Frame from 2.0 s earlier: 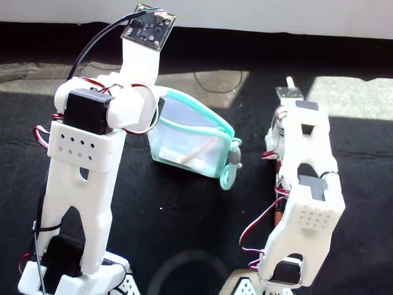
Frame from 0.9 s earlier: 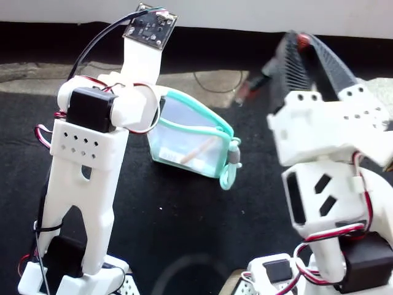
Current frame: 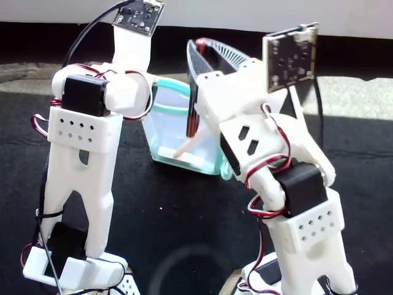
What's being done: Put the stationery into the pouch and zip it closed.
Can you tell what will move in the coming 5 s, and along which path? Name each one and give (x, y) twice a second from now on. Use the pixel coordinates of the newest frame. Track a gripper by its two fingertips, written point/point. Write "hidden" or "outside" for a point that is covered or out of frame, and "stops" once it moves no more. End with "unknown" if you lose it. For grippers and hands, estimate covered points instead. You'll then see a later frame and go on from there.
red and black pen: (196, 88) (196, 55) (190, 79) (187, 98) (183, 132) (182, 140) stops
white and pale pink pen: (298, 109) (298, 109) (298, 109) (298, 109) hidden (298, 109) (298, 109) (306, 109) (308, 108) (321, 95) (300, 125)
right gripper: (190, 41)/(203, 39) (195, 2)/(208, 1) (183, 30)/(195, 28) (179, 53)/(192, 51) (201, 37)/(230, 35) (306, 102)/(336, 107) (298, 120)/(321, 122) (303, 122)/(312, 122) (305, 118)/(313, 119) (317, 106)/(325, 107) (297, 135)/(306, 136)

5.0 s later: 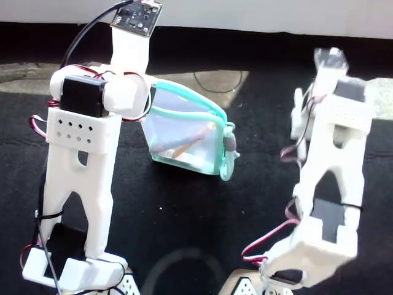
white and pale pink pen: (300, 125) (278, 175) (278, 182) (277, 182) (276, 182) (274, 183) hidden hidden (279, 160) (283, 106) (246, 45)
right gripper: (297, 135)/(306, 136) (275, 183)/(284, 183) (274, 187)/(285, 187) (274, 180)/(288, 180) (273, 172)/(290, 172) (273, 164)/(293, 165) (268, 162)/(292, 163) (272, 167)/(288, 167) (277, 140)/(287, 141) (283, 78)/(297, 78) (258, 14)/(276, 15)

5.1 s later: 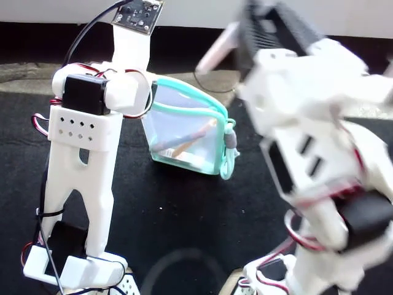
translucent pouch with teal zipper: (185, 125) (185, 125) (186, 125) (186, 125) (187, 125) (187, 126) (186, 129) (185, 131) (184, 133) stops
red and black pen: (182, 139) (182, 139) (182, 139) (182, 139) (183, 140) (183, 141) (182, 143) (182, 145) (182, 146) stops
white and pale pink pen: (236, 33) (186, 41) (185, 68) (183, 96) (184, 121) (185, 134) (184, 136) (183, 138) (183, 140) (182, 142) (181, 143)
orange pen: (194, 138) (194, 138) (194, 139) (194, 139) (194, 139) (193, 140) (191, 143) (190, 145) (189, 147) stops
left gripper: (142, 103)/(146, 100) (142, 103)/(146, 100) (143, 103)/(147, 100) (144, 103)/(149, 100) (145, 103)/(150, 100) (145, 104)/(150, 101) (144, 109)/(148, 105) (142, 113)/(146, 109) stops
right gripper: (252, 1)/(270, 3) (182, 7)/(199, 9) (183, 41)/(198, 41) (185, 76)/(197, 74) (214, 80)/(235, 79) (275, 91)/(311, 95) (294, 150)/(328, 155) (273, 164)/(306, 163) (254, 168)/(284, 164) (238, 160)/(262, 154) (226, 156)/(247, 148)

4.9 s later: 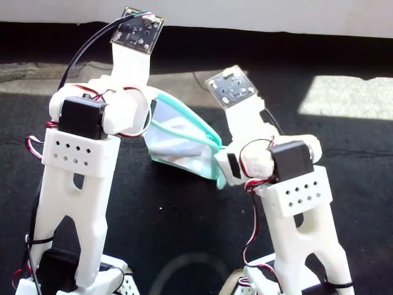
translucent pouch with teal zipper: (183, 135) (184, 132) (180, 130) (180, 130) (179, 129) (179, 129) (179, 130) (176, 131) (176, 128) stops
red and black pen: (181, 149) (181, 146) (179, 143) (179, 143) (179, 143) (179, 143) (178, 143) (176, 146) (176, 142) stops
white and pale pink pen: (181, 144) (182, 140) (178, 137) (178, 137) (177, 136) (177, 136) (177, 138) (175, 141) (175, 136) stops
orange pen: (188, 151) (189, 147) (186, 144) (186, 144) (185, 143) (185, 143) (185, 144) (183, 147) (184, 143) stops
left gripper: (142, 116)/(146, 112) (141, 115)/(146, 112) (134, 112)/(139, 109) (135, 112)/(139, 109) (133, 112)/(138, 109) (133, 112)/(138, 109) (133, 112)/(137, 109) (131, 112)/(135, 109) stops
right gripper: (226, 154)/(246, 147) (228, 163)/(249, 153) (221, 171)/(247, 155) (229, 159)/(271, 141) (225, 151)/(258, 141) (210, 157)/(238, 148) (211, 146)/(230, 142) (214, 155)/(226, 151) (212, 161)/(231, 152) (220, 147)/(233, 143) (217, 140)/(259, 125)

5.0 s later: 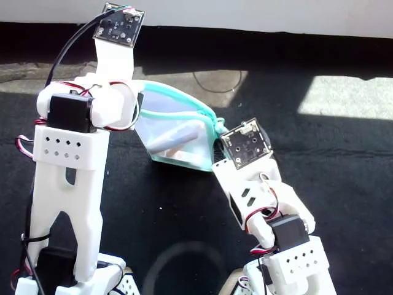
translucent pouch with teal zipper: (176, 125) (175, 125) (175, 125) (174, 126) (172, 127) (173, 125) (173, 125) (175, 126) (190, 129) (221, 134) (232, 134)
left gripper: (130, 109)/(134, 106) (129, 109)/(133, 106) (127, 109)/(132, 106) (127, 109)/(131, 106) (126, 108)/(130, 105) (126, 108)/(130, 105) (126, 108)/(130, 105) (127, 110)/(137, 108) (126, 108)/(150, 106) (125, 95)/(159, 90) (124, 87)/(165, 81)
right gripper: (217, 140)/(259, 125) (216, 133)/(258, 113) (216, 136)/(249, 119) (217, 146)/(232, 139) (195, 153)/(209, 145) (189, 146)/(208, 146) (198, 143)/(217, 141) (213, 136)/(230, 130) (220, 122)/(233, 116) (233, 104)/(244, 101) (234, 90)/(245, 87)

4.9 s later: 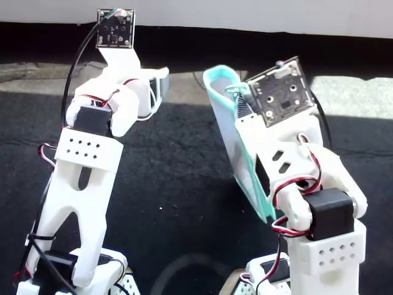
translucent pouch with teal zipper: (241, 140) (207, 116) (176, 104) (161, 112) (163, 110) (164, 107) (166, 105) (165, 104) (165, 103) (158, 114) (143, 134)
left gripper: (124, 88)/(165, 81) (123, 85)/(167, 80) (126, 85)/(170, 80) (135, 94)/(176, 90) (145, 112)/(186, 114) (156, 130)/(196, 137) (158, 126)/(198, 132) (143, 110)/(179, 113) (141, 99)/(175, 105) (145, 99)/(171, 105) (136, 108)/(145, 110)
right gripper: (239, 94)/(249, 92) (222, 77)/(232, 73) (202, 72)/(212, 66) (185, 81)/(194, 75) (180, 79)/(189, 73) (175, 77)/(185, 71) (174, 75)/(183, 69) (175, 70)/(184, 64) (175, 70)/(184, 64) (172, 72)/(182, 66) (168, 68)/(178, 62)

